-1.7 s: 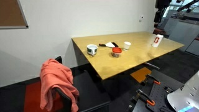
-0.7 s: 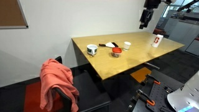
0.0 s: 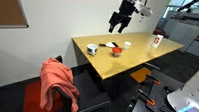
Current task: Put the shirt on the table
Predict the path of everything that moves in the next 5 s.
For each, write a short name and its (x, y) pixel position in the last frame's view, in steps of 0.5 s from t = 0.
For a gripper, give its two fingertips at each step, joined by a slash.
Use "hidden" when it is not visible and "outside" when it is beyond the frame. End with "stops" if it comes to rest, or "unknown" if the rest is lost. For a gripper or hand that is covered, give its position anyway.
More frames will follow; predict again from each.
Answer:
gripper: (118, 32)/(110, 32) (119, 32)/(110, 31) (109, 33)/(99, 32) (96, 40)/(84, 40) (82, 48)/(69, 48) (69, 58)/(53, 59) (68, 59)/(52, 60) (66, 61)/(50, 63) (60, 64)/(45, 66) (57, 66)/(42, 68) (56, 69)/(42, 71)

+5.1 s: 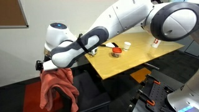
coral pink shirt: (57, 82) (57, 83) (56, 82) (52, 79) (51, 75) (57, 68) (71, 59) (89, 51) (103, 47) (107, 56) (108, 66)
gripper: (56, 69)/(42, 72) (53, 71)/(46, 72) (51, 71)/(47, 71) (46, 67)/(43, 68) (45, 56)/(41, 57) (61, 43)/(57, 44) (82, 32)/(79, 32) (102, 23)/(99, 23) (114, 19)/(111, 19) (122, 21)/(120, 20) (127, 15)/(124, 14)

